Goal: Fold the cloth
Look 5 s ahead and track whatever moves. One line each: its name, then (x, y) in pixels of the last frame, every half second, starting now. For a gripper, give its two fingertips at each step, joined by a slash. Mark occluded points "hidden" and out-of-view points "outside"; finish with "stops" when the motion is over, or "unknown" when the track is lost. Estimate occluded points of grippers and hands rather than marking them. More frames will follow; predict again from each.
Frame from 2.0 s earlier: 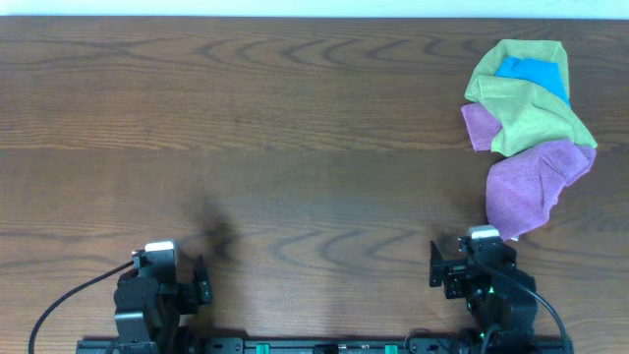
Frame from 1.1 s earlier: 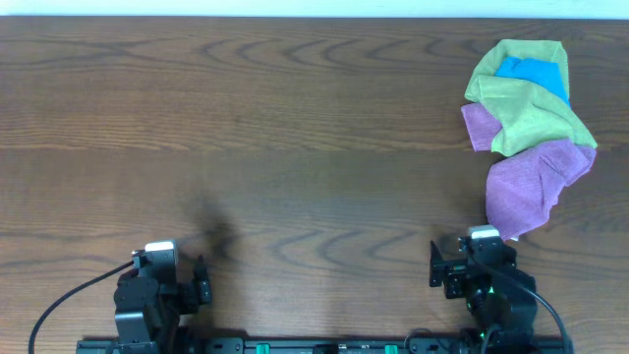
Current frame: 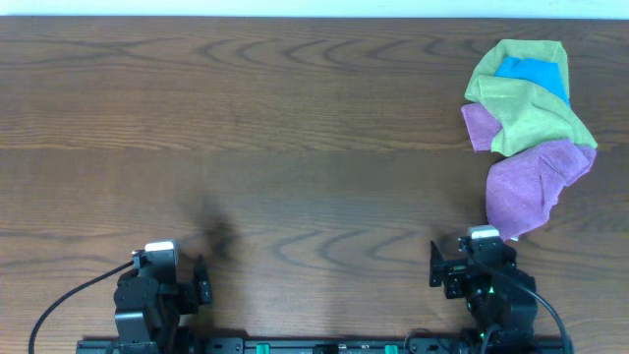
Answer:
purple cloth: (533, 184) (533, 184) (533, 184) (533, 184) (533, 184) (533, 184) (532, 185) (524, 188) (491, 192) (405, 182) (340, 161)
robot's right gripper: (432, 244)/(483, 237) (444, 236)/(495, 239) (480, 206)/(536, 221) (508, 181)/(555, 212) (524, 163)/(574, 191) (527, 149)/(576, 172) (513, 166)/(549, 182) (533, 174)/(533, 174) (519, 177)/(519, 177) (418, 166)/(418, 166) (353, 147)/(375, 141)

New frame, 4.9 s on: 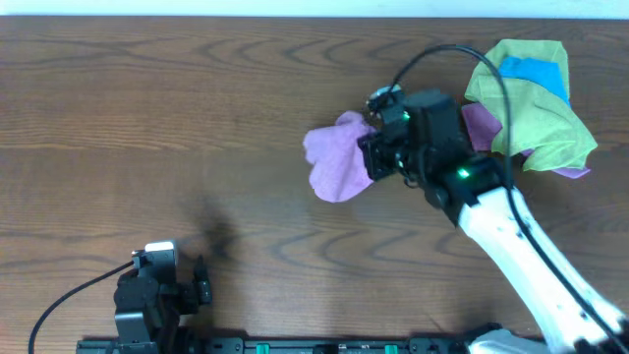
purple cloth: (343, 156) (330, 178) (330, 178) (330, 178) (337, 182) (357, 191) (376, 201) stops
robot's left gripper: (154, 260)/(203, 259) (154, 260)/(203, 259) (154, 260)/(203, 259) (154, 260)/(203, 259) (154, 260)/(203, 259) (154, 260)/(203, 259) (154, 260)/(203, 259) (156, 252)/(205, 252) (192, 234)/(235, 244) (232, 191)/(260, 196) (260, 184)/(282, 170)
robot's right gripper: (359, 142)/(364, 140) (351, 154)/(394, 147) (360, 175)/(391, 172) (358, 171)/(382, 170) (369, 174)/(369, 174) (416, 201)/(441, 203) (420, 197)/(458, 203) (440, 184)/(472, 194) (437, 182)/(465, 191) (436, 175)/(465, 184) (434, 177)/(462, 186)

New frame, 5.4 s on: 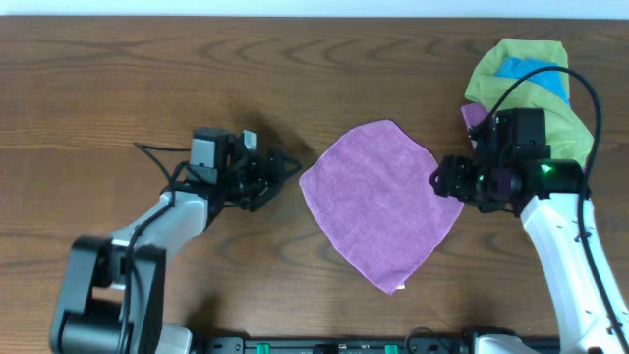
purple cloth: (380, 203) (380, 203) (381, 203) (383, 202) (365, 184) (338, 162) (331, 158) stops
robot's left gripper: (281, 187)/(301, 168) (296, 192)/(317, 170) (302, 190)/(322, 170) (312, 188)/(320, 181) (312, 165)/(313, 164) (278, 110)/(290, 101) (242, 134)/(267, 113) (250, 185)/(276, 160) (261, 215)/(283, 189) (294, 226)/(317, 203) (310, 222)/(319, 215)
robot's right gripper: (432, 179)/(460, 187) (432, 179)/(460, 187) (431, 178)/(460, 187) (430, 178)/(458, 187) (428, 181)/(456, 189) (410, 172)/(439, 176) (400, 170)/(429, 174) (416, 174)/(445, 179) stops

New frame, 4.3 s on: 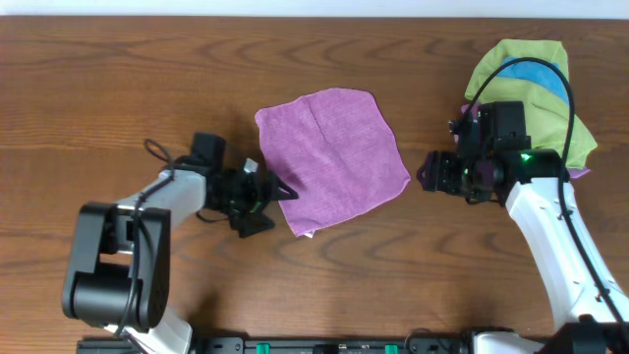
purple cloth: (331, 157) (332, 156) (332, 156) (332, 155) (330, 156) (328, 156) (330, 149) (333, 140) (339, 158) (346, 173) (350, 180)
robot's left gripper: (277, 222)/(299, 197) (303, 227)/(324, 209) (311, 217)/(312, 216) (307, 219)/(307, 219) (306, 224)/(307, 224) (305, 223)/(306, 223) (276, 174)/(276, 173) (273, 160)/(273, 160) (262, 183)/(263, 183) (268, 198)/(277, 195) (269, 226)/(292, 213)
robot's right gripper: (419, 174)/(447, 179) (417, 175)/(445, 180) (413, 173)/(441, 178) (400, 182)/(422, 190) (389, 177)/(409, 186) (394, 184)/(394, 184) (401, 160)/(401, 160) (404, 179)/(404, 179) (416, 212)/(416, 212) stops

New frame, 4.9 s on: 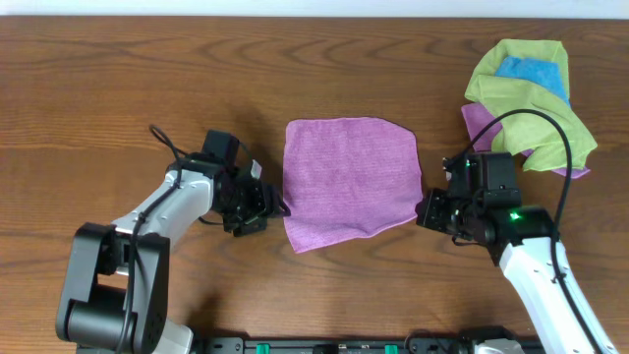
purple cloth: (350, 180) (352, 182) (354, 184) (356, 186) (357, 185) (354, 184) (348, 183) (345, 164) (342, 156) stops
robot's left gripper: (269, 223)/(290, 212) (289, 233)/(311, 219) (305, 239)/(316, 234) (305, 251)/(324, 241) (315, 248)/(332, 239) (317, 240)/(318, 240) (306, 228)/(307, 228) (294, 187)/(295, 187) (295, 161)/(295, 161) (299, 140)/(299, 139) (284, 143)/(300, 134)
robot's right gripper: (418, 208)/(418, 208) (418, 208)/(418, 208) (417, 208)/(417, 208) (417, 208)/(417, 208) (416, 208)/(416, 208) (415, 210)/(415, 210) (413, 204)/(413, 204) (409, 168)/(409, 168) (403, 146)/(403, 146) stops

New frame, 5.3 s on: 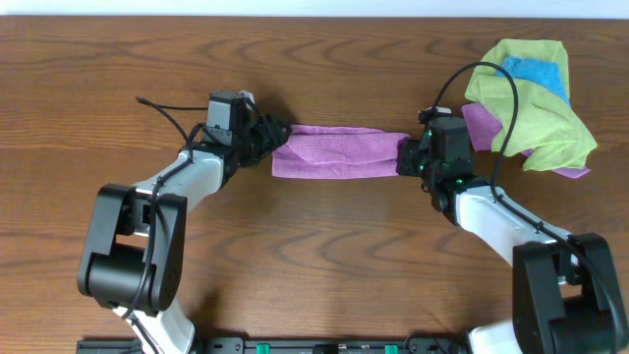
robot's left gripper: (274, 141)/(291, 130) (275, 146)/(292, 134) (282, 150)/(300, 136) (290, 151)/(297, 146) (279, 149)/(284, 145) (285, 153)/(292, 148) (282, 150)/(287, 146) (288, 148)/(290, 147) (290, 147)/(291, 146) (286, 141)/(287, 141) (274, 149)/(274, 149)
robot's right gripper: (399, 143)/(414, 145) (390, 148)/(411, 151) (381, 155)/(400, 156) (379, 159)/(396, 160) (379, 160)/(395, 162) (379, 160)/(395, 162) (379, 160)/(395, 162) (378, 161)/(394, 162) (378, 162)/(394, 163) (379, 167)/(394, 168) (379, 169)/(394, 170)

